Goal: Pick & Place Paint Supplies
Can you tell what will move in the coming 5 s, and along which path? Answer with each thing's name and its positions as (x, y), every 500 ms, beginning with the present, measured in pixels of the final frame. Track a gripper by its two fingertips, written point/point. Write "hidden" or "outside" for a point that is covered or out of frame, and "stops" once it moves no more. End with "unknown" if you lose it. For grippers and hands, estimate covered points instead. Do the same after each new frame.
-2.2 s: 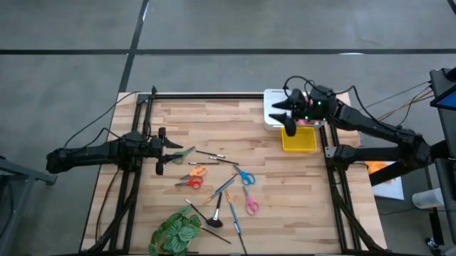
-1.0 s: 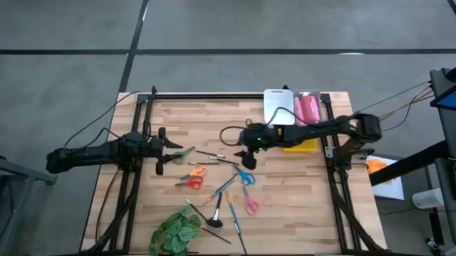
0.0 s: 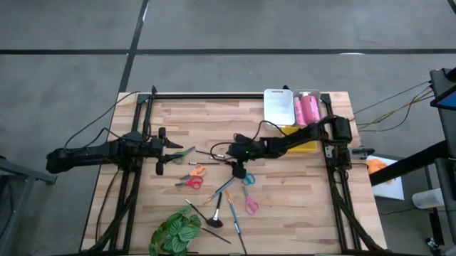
short black paintbrush: (224, 161) (224, 161) (224, 161) (224, 161) (224, 161) (224, 161) (226, 154) (231, 144) (254, 124) (275, 112) hidden
robot's right gripper: (225, 163)/(226, 154) (226, 162)/(228, 153) (228, 165)/(229, 156) (226, 166)/(227, 157) (228, 162)/(228, 162) (228, 162)/(228, 162) (227, 160)/(227, 160) (226, 146)/(226, 145) (244, 120)/(244, 120) (274, 108)/(274, 108) (282, 107)/(282, 106)

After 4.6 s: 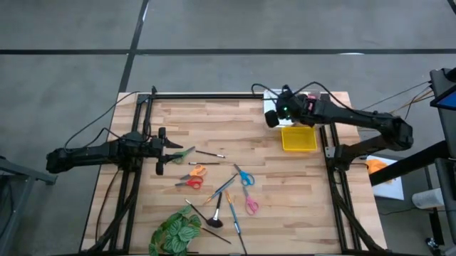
robot's right gripper: (277, 107)/(277, 107) (283, 107)/(283, 107) (280, 114)/(281, 114) (280, 114)/(282, 114) (274, 110)/(277, 109) (255, 103)/(256, 101) (237, 126)/(237, 123) (218, 143)/(218, 140) (209, 150)/(209, 147) stops

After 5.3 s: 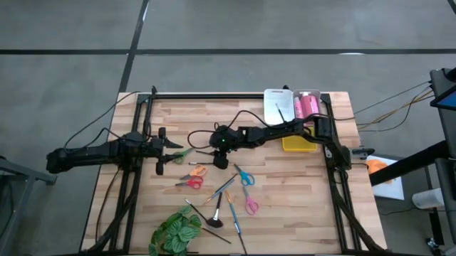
black paintbrush with dark tip: (210, 154) (210, 154) (210, 154) (210, 153) (210, 152) (212, 145) (220, 122) (249, 106) (271, 102) (278, 107) (277, 110)
robot's right gripper: (210, 153)/(212, 147) (212, 158)/(213, 152) (213, 157)/(214, 151) (215, 154)/(215, 154) (216, 154)/(216, 154) (214, 148)/(214, 148) (222, 123)/(222, 122) (249, 105)/(249, 105) (273, 102)/(273, 102) (279, 112)/(280, 112) (276, 113)/(277, 113)

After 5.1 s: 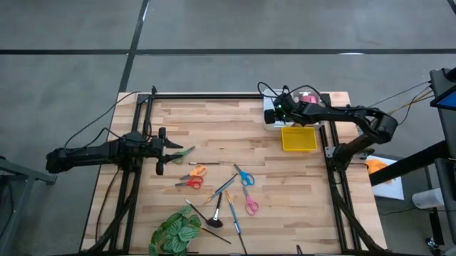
robot's right gripper: (276, 113)/(277, 113) (275, 113)/(278, 113) (266, 108)/(269, 106) (248, 120)/(249, 117) (231, 143)/(231, 139) (214, 158)/(213, 154) (210, 163)/(210, 160) (213, 165)/(213, 161) stops

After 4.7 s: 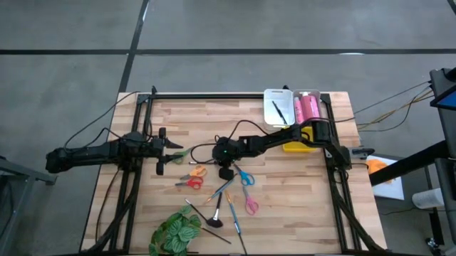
black paintbrush with white tip: (204, 163) (206, 158) (214, 142) (234, 118) (259, 105) (271, 104) (270, 107) (269, 108) stops
robot's right gripper: (215, 164)/(215, 164) (215, 161)/(215, 161) (222, 143)/(222, 143) (241, 123)/(241, 123) (267, 110)/(267, 110) (276, 115)/(276, 115) (273, 116)/(273, 116) stops

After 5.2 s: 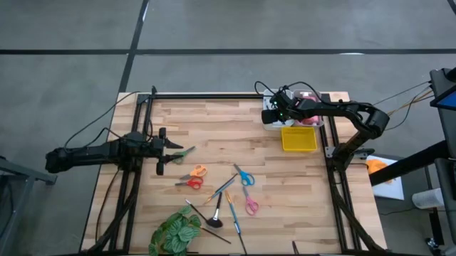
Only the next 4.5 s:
robot's right gripper: (271, 117)/(276, 116) (271, 108)/(275, 107) (255, 115)/(256, 111) (246, 152)/(243, 147) (233, 174)/(230, 170) (230, 180)/(228, 176) (231, 179)/(228, 175) (231, 177)/(231, 177) (231, 177)/(231, 177) (229, 174)/(229, 173)

